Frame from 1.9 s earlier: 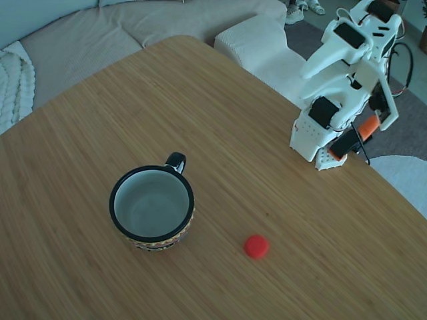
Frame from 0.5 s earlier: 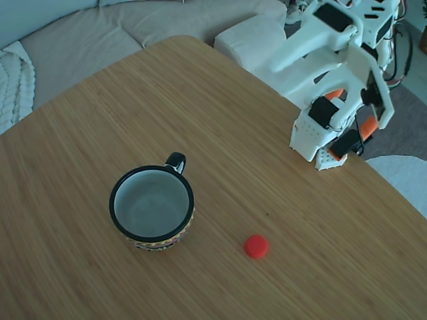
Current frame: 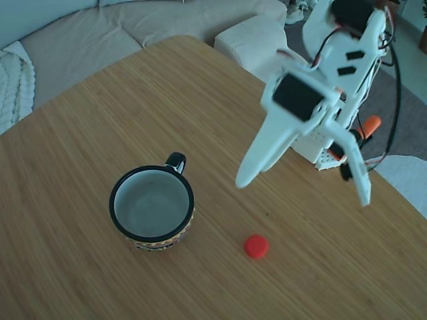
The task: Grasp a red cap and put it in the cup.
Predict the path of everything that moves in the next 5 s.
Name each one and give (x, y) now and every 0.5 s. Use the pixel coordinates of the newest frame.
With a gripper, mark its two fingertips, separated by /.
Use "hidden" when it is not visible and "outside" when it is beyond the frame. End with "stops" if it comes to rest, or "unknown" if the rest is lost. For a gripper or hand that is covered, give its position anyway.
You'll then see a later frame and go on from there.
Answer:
gripper: (253, 180)/(267, 172) (237, 221)/(256, 201) (237, 233)/(253, 209) (241, 239)/(252, 212) (234, 250)/(246, 224) (250, 259)/(261, 231) (257, 251)/(267, 224) (254, 250)/(265, 224) (248, 248)/(260, 222) (247, 247)/(260, 222) (243, 247)/(256, 223)

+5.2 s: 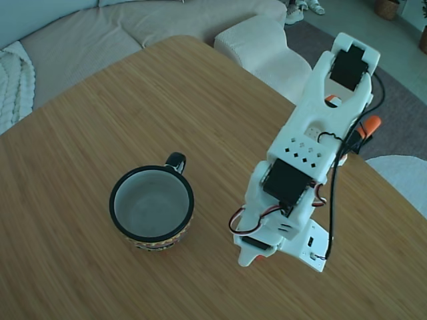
red cap: (256, 247) (256, 247) hidden hidden hidden (254, 248) (248, 239) (234, 200) (221, 138) (193, 134) (162, 167)
gripper: (250, 251)/(261, 226) (249, 252)/(260, 227) (248, 253)/(259, 229) (254, 257)/(264, 232) (255, 257)/(261, 240) (255, 257)/(261, 242) (246, 251)/(253, 236) (228, 216)/(239, 203) (214, 136)/(228, 134) (182, 138)/(199, 136) (151, 172)/(170, 167)

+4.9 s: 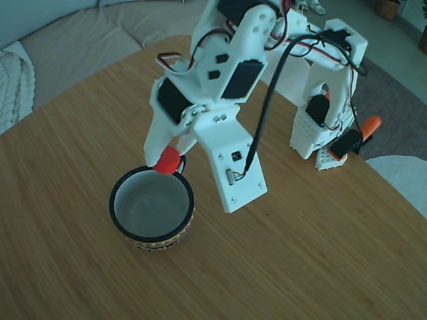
red cap: (166, 160) (150, 187) (145, 200) (158, 208) (159, 217) (156, 224) stops
gripper: (156, 164)/(174, 160) (141, 192)/(159, 185) (136, 209)/(153, 201) (136, 209)/(160, 198) (136, 208)/(165, 195) (143, 182)/(175, 172) (183, 137)/(211, 134) (244, 122)/(261, 123) (273, 105)/(281, 112) (277, 103)/(283, 112) (284, 112)/(289, 120)

